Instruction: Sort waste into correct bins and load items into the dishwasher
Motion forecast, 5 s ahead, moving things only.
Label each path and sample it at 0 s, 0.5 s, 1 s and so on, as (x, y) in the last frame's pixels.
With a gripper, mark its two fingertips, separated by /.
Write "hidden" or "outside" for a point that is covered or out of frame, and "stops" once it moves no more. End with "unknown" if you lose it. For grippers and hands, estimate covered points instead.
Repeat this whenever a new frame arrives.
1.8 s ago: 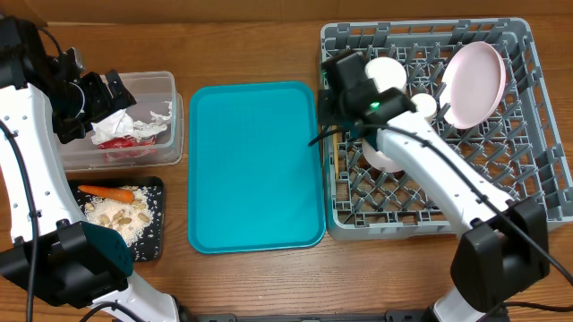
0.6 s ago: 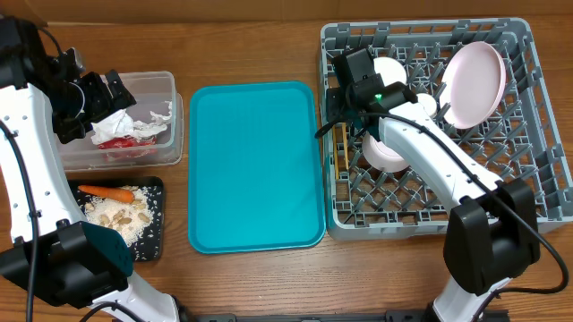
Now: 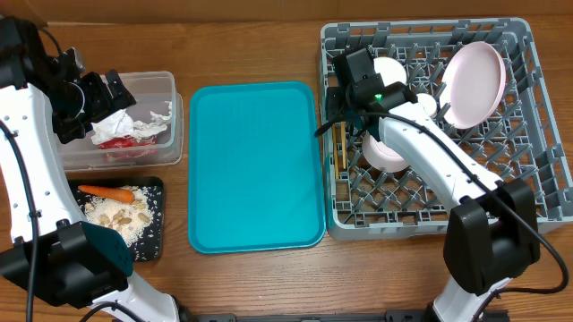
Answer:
wooden chopstick: (343, 125) (340, 127) (333, 131) stops
robot's right gripper: (343, 102)/(343, 102) (341, 108)/(341, 108) (331, 107)/(358, 106) (333, 82)/(379, 82) (335, 80)/(383, 80) (335, 80)/(383, 80) (335, 80)/(383, 80) (362, 65)/(416, 67) (446, 110)/(505, 120) (430, 168)/(476, 170) (423, 174)/(464, 176)

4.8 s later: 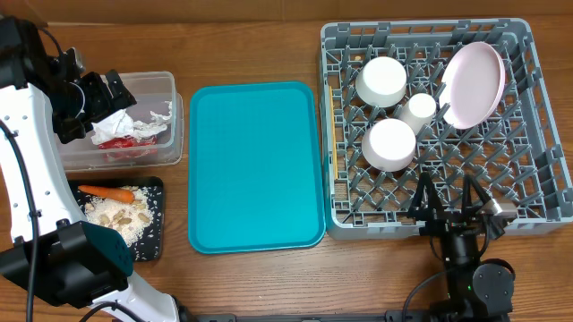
robot's left gripper: (95, 126)/(135, 101) (95, 126)/(135, 101) (95, 126)/(135, 101) (95, 126)/(135, 101) (95, 126)/(135, 101) (95, 126)/(135, 101) (85, 115)/(133, 92) (90, 128)/(154, 118) (124, 163)/(183, 157) (152, 167)/(200, 162) (167, 176)/(208, 172)
robot's right gripper: (424, 174)/(466, 175) (423, 175)/(466, 177) (428, 178)/(473, 181) (434, 177)/(480, 182) stops

